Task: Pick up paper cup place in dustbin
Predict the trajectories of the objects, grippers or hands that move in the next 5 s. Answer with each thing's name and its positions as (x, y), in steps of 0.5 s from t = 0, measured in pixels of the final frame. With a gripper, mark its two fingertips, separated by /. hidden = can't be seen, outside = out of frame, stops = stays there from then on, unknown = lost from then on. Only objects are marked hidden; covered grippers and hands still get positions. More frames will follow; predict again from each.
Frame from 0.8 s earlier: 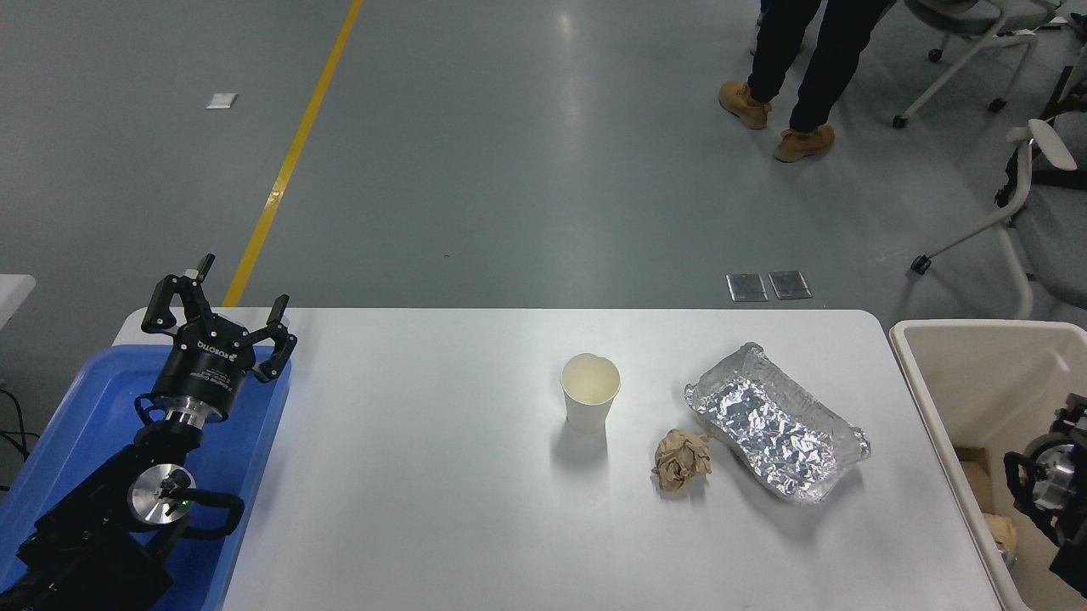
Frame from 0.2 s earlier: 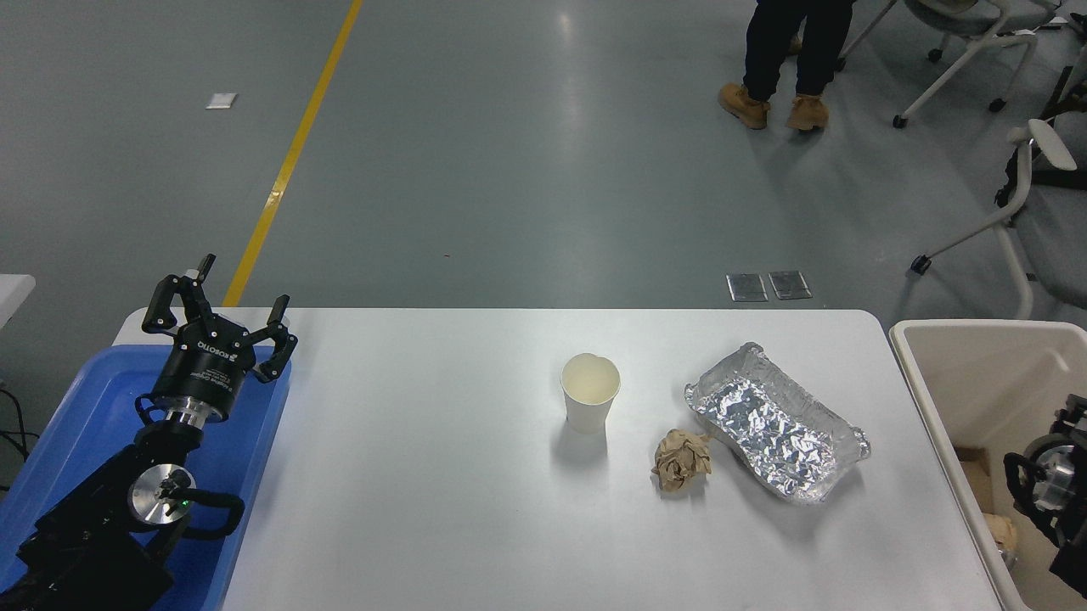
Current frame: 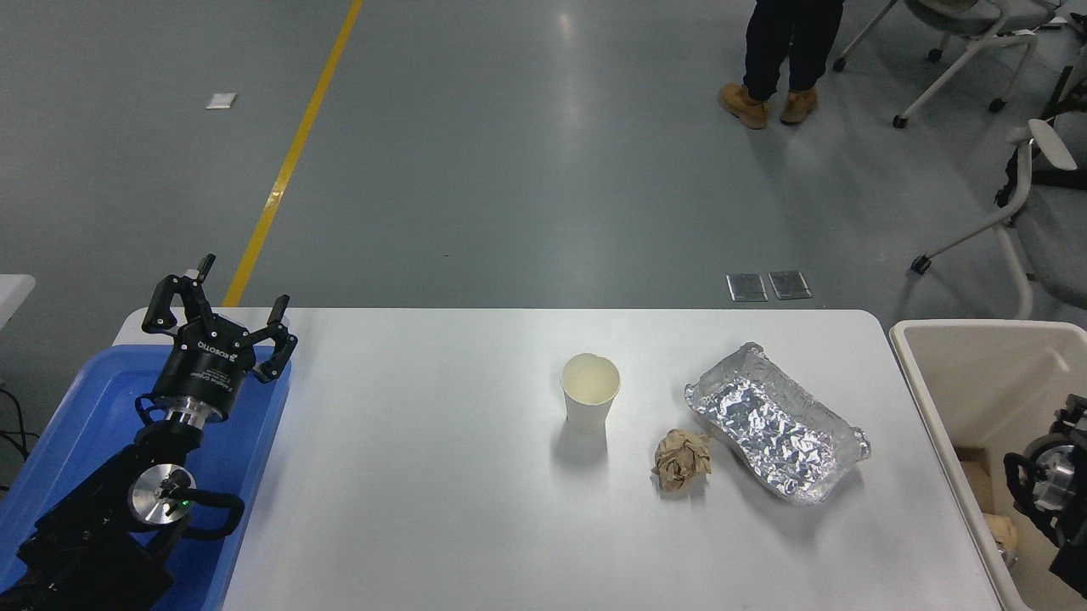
right gripper: (1070, 401)/(1029, 462) (1072, 399)/(1031, 464) (1076, 344)/(1048, 408) (1008, 219)/(1015, 274) (836, 184)/(882, 227) (695, 265)/(778, 291) (660, 296)/(755, 304) (619, 317)/(704, 328) (609, 334)/(681, 356) (609, 355)/(674, 385) (597, 378)/(658, 411)

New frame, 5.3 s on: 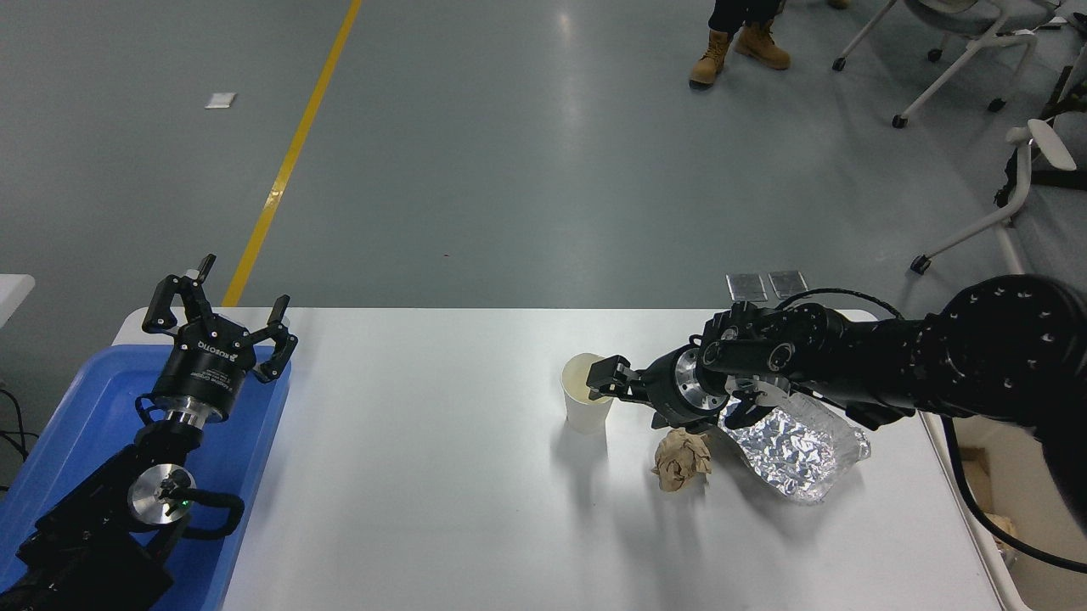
white paper cup: (589, 392) (591, 397) (593, 403) (584, 368) (669, 231) (718, 139) (793, 105) (1003, 169) hidden (1073, 445) (1053, 482)
right gripper: (593, 389)/(652, 421) (599, 389)/(638, 416) (608, 388)/(615, 407) (601, 353)/(609, 373) (698, 209)/(700, 239) (758, 131)/(754, 152) (832, 103)/(827, 121) (1025, 161)/(1030, 183) outside outside (1042, 465)/(1052, 483)

